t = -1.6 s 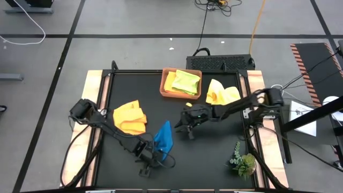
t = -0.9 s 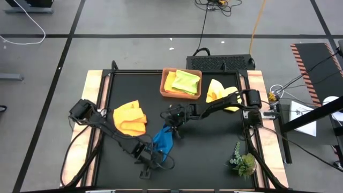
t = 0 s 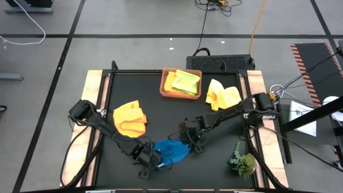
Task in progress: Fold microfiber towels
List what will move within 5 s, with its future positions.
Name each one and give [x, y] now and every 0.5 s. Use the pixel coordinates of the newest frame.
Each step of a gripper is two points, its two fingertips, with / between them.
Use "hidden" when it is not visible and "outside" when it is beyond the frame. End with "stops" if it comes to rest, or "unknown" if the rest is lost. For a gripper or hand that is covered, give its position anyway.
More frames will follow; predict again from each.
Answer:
blue microfiber towel: [170, 152] [173, 151] [175, 149] [176, 148] [175, 149] [174, 149] [174, 149] [174, 149] [174, 148] [173, 144] [182, 121]
left gripper: [159, 160]/[158, 162] [164, 153]/[162, 160] [168, 146]/[165, 158] [167, 145]/[164, 158] [164, 150]/[161, 159] [161, 157]/[159, 159] [160, 157]/[159, 159] [160, 157]/[159, 159] [161, 155]/[160, 157] [161, 145]/[160, 147] [166, 114]/[165, 116]
right gripper: [180, 140]/[181, 142] [177, 137]/[180, 140] [175, 134]/[179, 139] [174, 135]/[177, 140] [171, 141]/[175, 146] [168, 147]/[172, 151] [167, 144]/[171, 149] [166, 142]/[170, 147] [167, 142]/[170, 145] [173, 135]/[174, 136] [196, 115]/[196, 117]

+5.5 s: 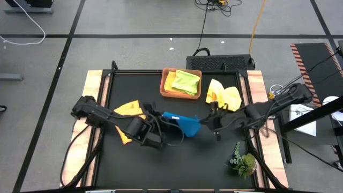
blue microfiber towel: [183, 124] [174, 133] [174, 137] [174, 137] [174, 137] [175, 136] [178, 139] [182, 151] [184, 157] [185, 143] [185, 135]
left gripper: [165, 114]/[163, 116] [165, 143]/[163, 145] [166, 152]/[165, 154] [167, 151]/[166, 153] [168, 150]/[167, 152] [168, 150]/[167, 152] [169, 149]/[168, 151] [168, 149]/[167, 152] [170, 141]/[169, 143] [172, 124]/[171, 126] [171, 118]/[170, 120]
right gripper: [199, 121]/[199, 123] [196, 148]/[197, 151] [192, 137]/[194, 144] [195, 148]/[198, 157] [195, 151]/[198, 158] [197, 151]/[199, 154] [202, 147]/[203, 149] [209, 145]/[210, 147] [207, 137]/[208, 138] [205, 118]/[205, 120] [203, 118]/[204, 119]

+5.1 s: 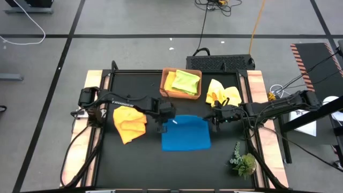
left gripper: [171, 118]/[170, 120] [173, 139]/[172, 141] [173, 145]/[171, 147] [175, 132]/[171, 145] [189, 124]/[187, 130] [190, 118]/[189, 123] [191, 117]/[189, 123] [190, 118]/[188, 127] [190, 119]/[189, 129] [191, 118]/[190, 127] [192, 118]/[191, 126]
right gripper: [203, 118]/[203, 120] [205, 132]/[206, 134] [207, 140]/[208, 142] [205, 133]/[207, 139] [202, 127]/[204, 132] [202, 125]/[203, 130] [203, 124]/[204, 128] [205, 125]/[206, 130] [204, 126]/[205, 130] [200, 124]/[203, 129] [196, 123]/[200, 128]

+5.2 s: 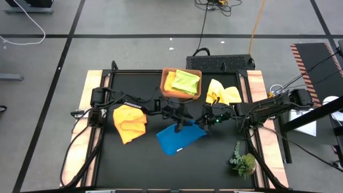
blue microfiber towel: [181, 137] [180, 137] [179, 137] [177, 135] [175, 133] [174, 133] [174, 132] [173, 132] [173, 131] stops
left gripper: [193, 117]/[192, 125] [194, 119]/[192, 126] [192, 121]/[192, 124] [190, 120]/[189, 123] [188, 119]/[187, 121] [186, 118]/[185, 121] [185, 118]/[184, 120] [183, 117]/[182, 119] [181, 116]/[180, 119] [180, 115]/[178, 117] [178, 113]/[177, 115]
right gripper: [194, 123]/[199, 127] [193, 123]/[198, 126] [193, 123]/[196, 125] [193, 122]/[196, 128] [193, 123]/[196, 132] [194, 128]/[198, 135] [193, 128]/[196, 133] [192, 129]/[194, 132] [191, 129]/[192, 131] [192, 128]/[193, 129] [192, 126]/[193, 127]

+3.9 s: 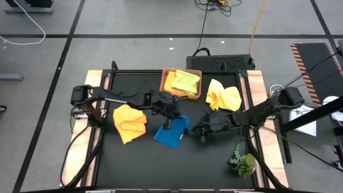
left gripper: [182, 117]/[181, 119] [180, 115]/[179, 117] [178, 113]/[177, 115] [176, 111]/[175, 113] [169, 115]/[168, 117] [162, 127]/[160, 129] [156, 133]/[154, 135] [162, 126]/[156, 128] [167, 120]/[159, 123] [166, 122]/[162, 123] [167, 116]/[165, 117]
right gripper: [191, 130]/[192, 131] [192, 128]/[193, 130] [192, 126]/[193, 128] [193, 124]/[194, 126] [186, 129]/[187, 130] [180, 137]/[181, 139] [178, 142]/[180, 145] [179, 132]/[181, 137] [180, 125]/[182, 130] [179, 127]/[181, 130] [181, 121]/[182, 123]

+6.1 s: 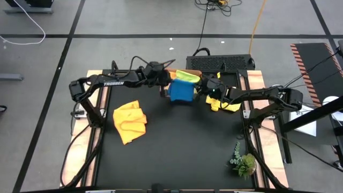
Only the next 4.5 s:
blue microfiber towel: [181, 90] [182, 85] stops
yellow microfiber towel: [223, 96] [223, 96] [223, 96] [223, 96] [223, 97] [222, 98] [221, 100] [216, 103] [198, 116] [188, 123]
left gripper: [173, 80]/[172, 83] [173, 76]/[171, 81] [172, 75]/[169, 85] [171, 71]/[169, 81] [169, 71]/[169, 80] [167, 83]/[166, 91] [164, 96]/[164, 103] [163, 108]/[163, 114] [168, 115]/[167, 122] [170, 120]/[170, 127]
right gripper: [195, 85]/[195, 87] [195, 79]/[195, 84] [195, 77]/[194, 87] [205, 76]/[203, 89] [213, 77]/[209, 91] [210, 86]/[208, 95] [207, 94]/[206, 99] [203, 102]/[203, 104] [197, 108]/[197, 110] [193, 112]/[193, 113]

